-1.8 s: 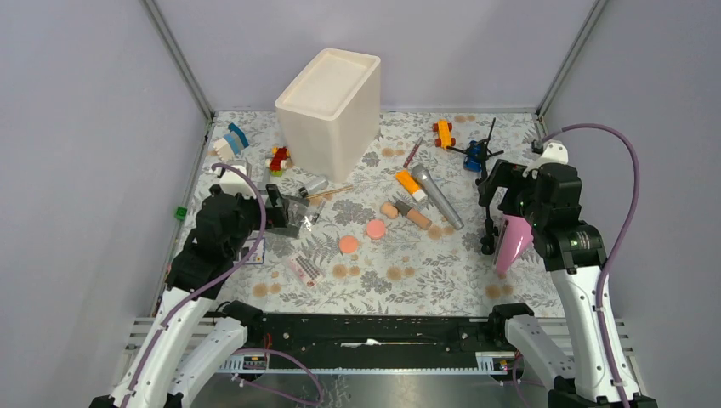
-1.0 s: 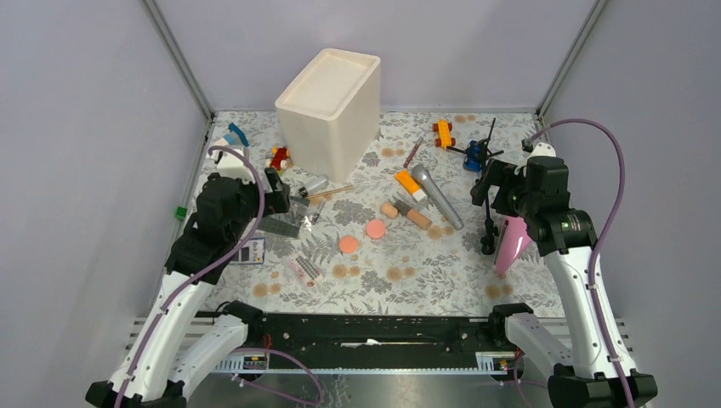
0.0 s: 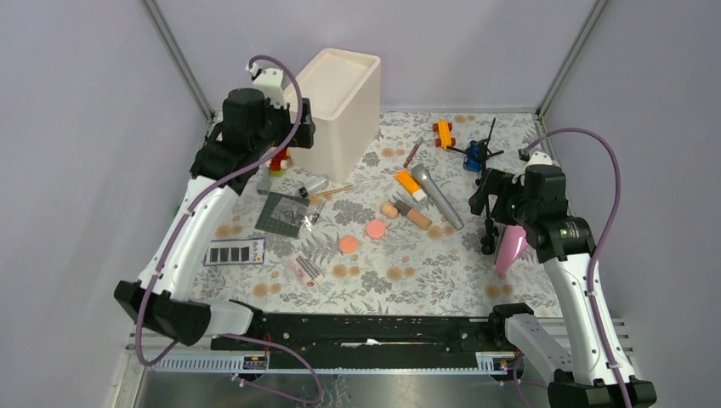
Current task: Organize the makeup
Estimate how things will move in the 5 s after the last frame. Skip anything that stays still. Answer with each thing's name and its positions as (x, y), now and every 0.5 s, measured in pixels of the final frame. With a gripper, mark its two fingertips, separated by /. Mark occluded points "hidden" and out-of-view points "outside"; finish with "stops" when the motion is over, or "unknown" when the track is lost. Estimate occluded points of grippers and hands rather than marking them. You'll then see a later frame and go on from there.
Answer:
cream drawer organizer: (329, 115) (329, 115) (329, 115) (329, 115) (329, 115) (329, 115) (331, 117) (337, 119) (350, 122) (354, 123) (358, 124)
robot's left gripper: (276, 122)/(313, 126) (295, 83)/(331, 90) (310, 75)/(343, 85) (305, 82)/(337, 91) (313, 92)/(340, 99) (326, 94)/(342, 99) (345, 97)/(351, 99) (357, 100)/(364, 102) (368, 101)/(383, 106) (361, 108)/(378, 116) (377, 110)/(389, 117)

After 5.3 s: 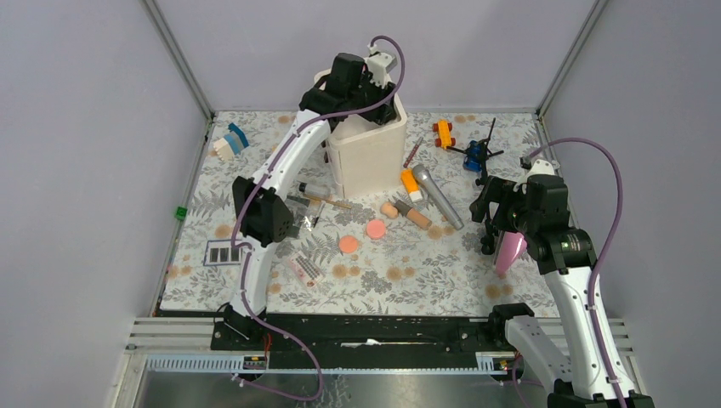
cream drawer organizer: (362, 126) (362, 126) (362, 126) (362, 126) (362, 126) (361, 126) (358, 123) (356, 115) (355, 109) stops
cream drawer with brown handle: (358, 159) (358, 159) (358, 159) (358, 159) (358, 159) (358, 159) (355, 158) (354, 150) stops
robot's left gripper: (385, 109)/(396, 115) (360, 94)/(380, 102) (289, 134)/(323, 134) (268, 191)/(303, 192) (266, 200)/(300, 201) (266, 198)/(300, 199) (267, 198)/(301, 199) (269, 199)/(303, 200) stops
robot's right gripper: (472, 206)/(505, 213) (472, 206)/(505, 213) (455, 191)/(483, 201) (411, 169)/(437, 183) (380, 130)/(405, 149) (365, 124)/(390, 140) (379, 123)/(392, 129) (390, 105)/(400, 109) (395, 92)/(405, 93) (398, 81)/(407, 79) (397, 79)/(405, 76)

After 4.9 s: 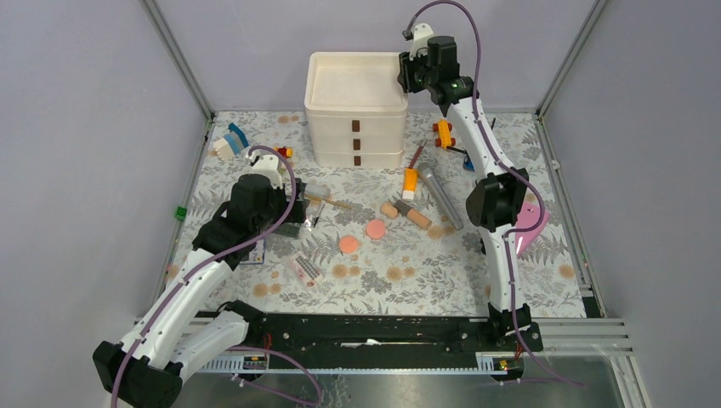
robot's right gripper: (398, 79)/(406, 76) (394, 78)/(401, 74) (391, 75)/(401, 70) (392, 74)/(414, 71) (385, 74)/(403, 73) (396, 74)/(400, 74) (391, 76)/(396, 75) (391, 79)/(406, 76) (413, 66)/(436, 65) (436, 144)/(460, 144) (442, 178)/(465, 177)

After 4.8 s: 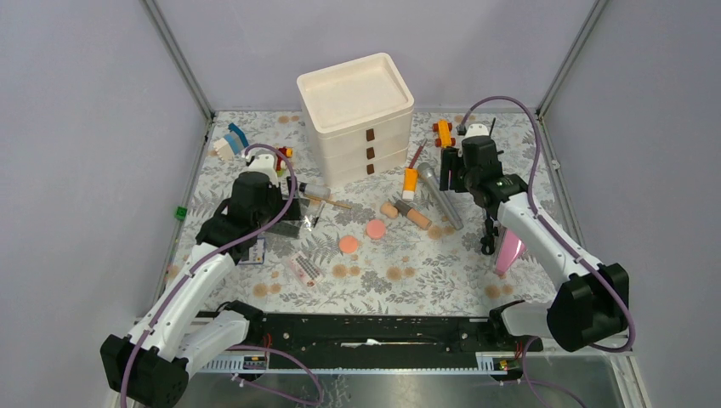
robot's left gripper: (266, 202)/(299, 202) (265, 203)/(298, 203) (269, 204)/(301, 204) (271, 204)/(304, 205) (264, 203)/(298, 202) (262, 204)/(296, 202) (267, 184)/(301, 179) (285, 154)/(318, 149) (284, 179)/(317, 178) (277, 175)/(311, 174) (279, 182)/(312, 181)
robot's right gripper: (443, 177)/(466, 176) (437, 178)/(460, 176) (432, 184)/(463, 190) (435, 182)/(466, 187) (433, 183)/(465, 186) (431, 188)/(462, 190) (426, 189)/(455, 191) (421, 191)/(450, 194) (410, 187)/(436, 191) (401, 186)/(423, 193) (396, 187)/(417, 194)

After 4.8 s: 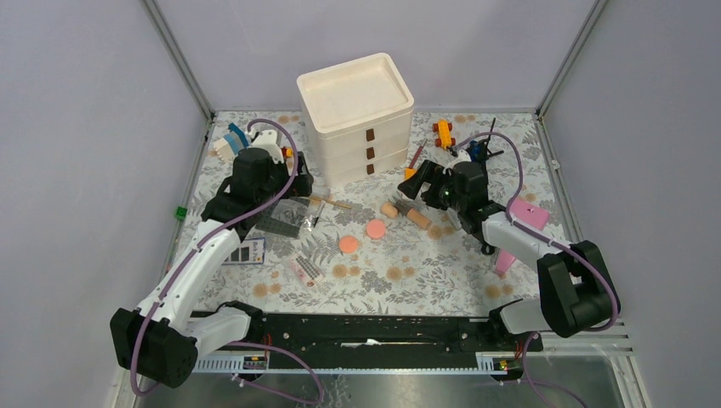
robot's right gripper: (399, 186)/(421, 193) (388, 194)/(409, 201) (385, 188)/(409, 191) (391, 191)/(417, 191) (390, 186)/(415, 187) (376, 193)/(401, 192) (379, 181)/(405, 180) (380, 178)/(405, 177) (373, 172)/(397, 173) (372, 171)/(396, 172) (367, 168)/(389, 170)

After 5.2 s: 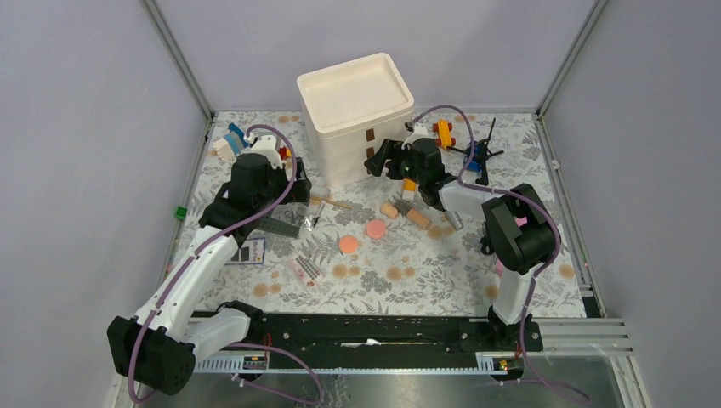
cream drawer with brown handle: (360, 158) (360, 158) (360, 158) (360, 158) (360, 158) (361, 158) (362, 161) (366, 166) (369, 172) (373, 178) (374, 180)
robot's right gripper: (365, 162)/(385, 163) (363, 140)/(381, 140) (367, 153)/(384, 153) (368, 169)/(383, 169) (366, 163)/(379, 164) (367, 167)/(374, 169) (371, 170)/(371, 170) (376, 178)/(376, 178) (380, 186)/(380, 186) (383, 191)/(383, 191) (383, 194)/(383, 194)

